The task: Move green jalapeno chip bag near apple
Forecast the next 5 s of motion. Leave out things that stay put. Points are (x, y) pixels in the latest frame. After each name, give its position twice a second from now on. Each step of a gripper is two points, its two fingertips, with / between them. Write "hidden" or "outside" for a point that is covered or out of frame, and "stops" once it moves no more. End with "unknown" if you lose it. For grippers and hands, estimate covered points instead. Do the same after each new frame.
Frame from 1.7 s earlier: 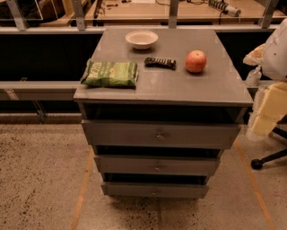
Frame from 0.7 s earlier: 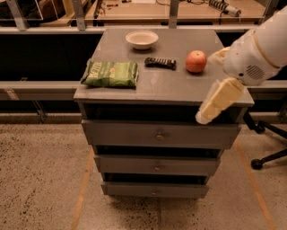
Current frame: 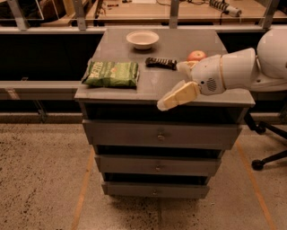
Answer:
green jalapeno chip bag: (110, 74) (110, 74) (110, 74) (110, 74) (110, 74) (110, 74) (110, 74) (109, 74) (105, 75) (120, 74) (139, 75)
robot gripper: (160, 106)/(178, 67) (153, 104)/(171, 67) (146, 103)/(167, 69) (136, 103)/(162, 71) (121, 102)/(153, 72) (112, 96)/(147, 69) (109, 90)/(146, 67) (115, 82)/(137, 70) (120, 78)/(128, 73) (135, 73)/(141, 70) (153, 72)/(159, 69)

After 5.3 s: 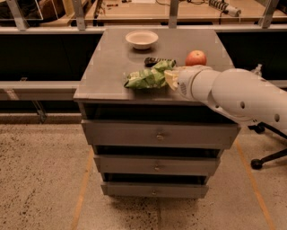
green jalapeno chip bag: (151, 76) (162, 82) (165, 84) (159, 84) (159, 84) (159, 84) (158, 84) (148, 85) (147, 84) (154, 81) (171, 74)
robot gripper: (165, 73)/(170, 70) (177, 82)/(183, 79) (178, 84)/(192, 80) (159, 83)/(201, 68) (156, 84)/(207, 62) (154, 91)/(204, 68) (150, 95)/(187, 76) (156, 90)/(173, 81) (161, 85)/(170, 80) (170, 79)/(176, 76) (185, 72)/(191, 69)

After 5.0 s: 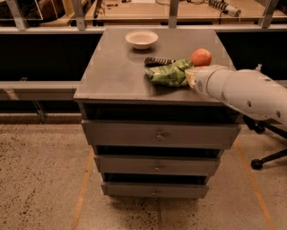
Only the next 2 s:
green jalapeno chip bag: (171, 74) (177, 73) (179, 75) (180, 78) (180, 78)
robot gripper: (185, 72)/(191, 69) (191, 71)/(197, 69) (195, 71)/(200, 68) (190, 74)/(209, 70) (195, 74)/(230, 69)

